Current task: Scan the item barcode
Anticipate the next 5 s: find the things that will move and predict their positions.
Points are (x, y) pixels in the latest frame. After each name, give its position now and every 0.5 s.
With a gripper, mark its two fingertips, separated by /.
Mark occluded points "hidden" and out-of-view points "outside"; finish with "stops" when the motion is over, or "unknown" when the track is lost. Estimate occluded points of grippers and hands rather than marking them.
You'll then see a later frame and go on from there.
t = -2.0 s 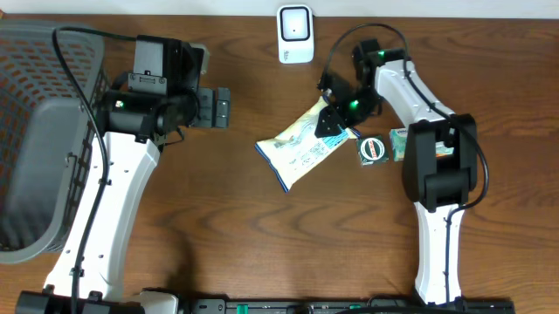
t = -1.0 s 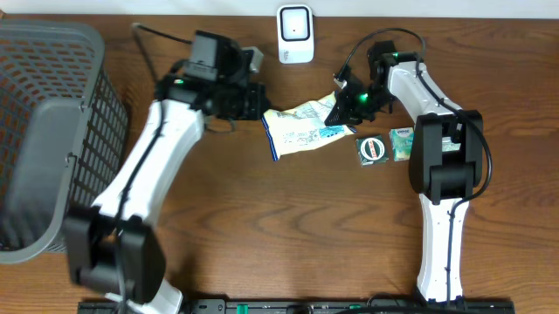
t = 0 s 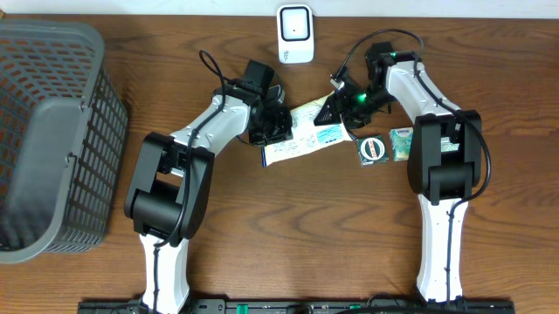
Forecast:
white and blue snack bag: (305, 130) (303, 131) (303, 129) (330, 84) (320, 21) (313, 5) (317, 6) (332, 10) (368, 42) (408, 81) (440, 111)
robot's left gripper: (288, 137)/(289, 137) (286, 136)/(288, 136) (273, 115)/(274, 115) (208, 94)/(215, 92) (193, 101)/(228, 86) stops
robot's right gripper: (316, 123)/(329, 127) (306, 125)/(312, 126) (312, 124)/(312, 124) (344, 75)/(344, 75) (335, 18)/(335, 18) outside (310, 6)/(310, 6) (323, 3)/(323, 3) (443, 38)/(443, 38) (470, 90)/(470, 90) (463, 101)/(482, 111)

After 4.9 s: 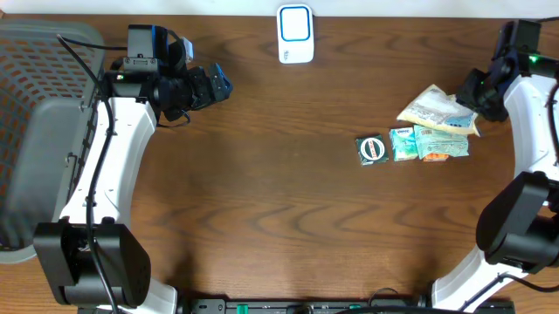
robot's left gripper: (193, 101)/(228, 86) (193, 101)/(228, 86) (193, 101)/(228, 86) (193, 101)/(228, 86) (193, 101)/(228, 86) (193, 101)/(228, 86) (193, 101)/(228, 86) (185, 109)/(222, 93) (140, 99)/(187, 91) (126, 152)/(177, 151) (131, 176)/(180, 175)
robot's right gripper: (465, 99)/(481, 108) (456, 89)/(498, 96) (462, 153)/(527, 153) (476, 114)/(550, 107) (409, 148)/(465, 135) (392, 182)/(441, 171) stops

